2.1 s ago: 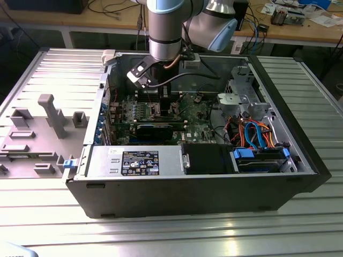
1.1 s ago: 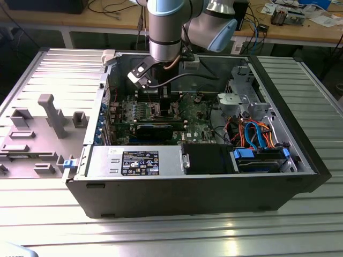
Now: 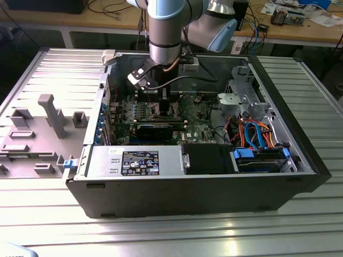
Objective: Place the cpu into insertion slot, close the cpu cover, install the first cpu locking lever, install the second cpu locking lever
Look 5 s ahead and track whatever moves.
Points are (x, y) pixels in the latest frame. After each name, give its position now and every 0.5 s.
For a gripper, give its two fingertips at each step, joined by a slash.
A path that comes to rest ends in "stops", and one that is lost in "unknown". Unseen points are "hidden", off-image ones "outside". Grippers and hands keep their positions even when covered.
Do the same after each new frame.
gripper: (164, 120)/(164, 110) (165, 120)/(165, 111) (165, 120)/(165, 111) (165, 121)/(165, 110) (165, 120)/(165, 109) (166, 117)/(166, 106) (166, 114)/(166, 103) (166, 109)/(166, 103) (166, 103)/(166, 103) (166, 101)/(166, 101) (167, 99)/(167, 99)

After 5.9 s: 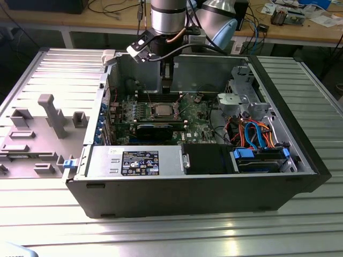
gripper: (167, 98)/(167, 97) (167, 97)/(167, 97) (167, 97)/(167, 97) (167, 96)/(167, 96) (167, 95)/(167, 95) (167, 93)/(167, 93) (167, 93)/(167, 93) stops

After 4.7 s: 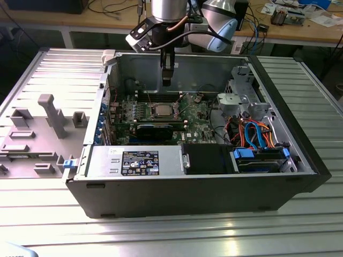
gripper: (167, 90)/(167, 90) (168, 91)/(168, 90) (168, 91)/(168, 91) (169, 91)/(169, 91) (171, 92)/(171, 92) (173, 93)/(173, 93) (178, 94)/(178, 94) (184, 94)/(184, 94) (189, 95)/(189, 95) (193, 96)/(193, 96) (197, 99)/(196, 99)

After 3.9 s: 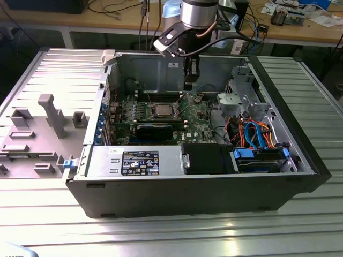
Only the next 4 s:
metal CPU socket cover: (182, 104) (182, 104) (182, 104) (182, 104) (181, 104) (180, 103) (177, 103) (174, 103) (167, 108)
gripper: (188, 95)/(188, 95) (192, 96)/(192, 96) (195, 98)/(195, 98) (196, 105)/(196, 105) (193, 105)/(193, 105) (188, 105)/(188, 105) (186, 105)/(186, 105) (183, 105)/(183, 105) (179, 105)/(179, 105)

